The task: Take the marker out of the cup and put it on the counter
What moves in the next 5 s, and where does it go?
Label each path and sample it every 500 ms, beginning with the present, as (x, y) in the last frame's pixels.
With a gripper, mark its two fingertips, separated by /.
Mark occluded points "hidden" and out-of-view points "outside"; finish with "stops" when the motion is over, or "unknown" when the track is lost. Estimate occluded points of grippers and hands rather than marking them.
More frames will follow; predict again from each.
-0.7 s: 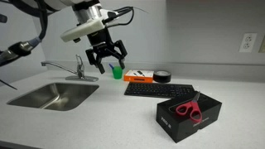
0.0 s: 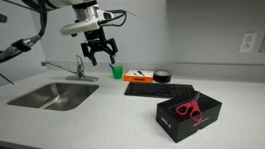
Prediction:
blue-capped marker: (114, 70) (114, 70) (114, 70) (114, 70) (114, 70) (114, 71) (115, 71) (115, 67) (114, 53) (118, 62) (124, 75)
black two-finger gripper: (95, 65)/(113, 63) (96, 60)/(112, 59) (98, 58)/(112, 58) (101, 61)/(113, 61) (104, 63)/(115, 65) (107, 65)/(114, 66) (109, 67)/(114, 68) (111, 64)/(113, 64) (109, 49)/(112, 49) (114, 58)/(117, 58) (120, 71)/(123, 71)

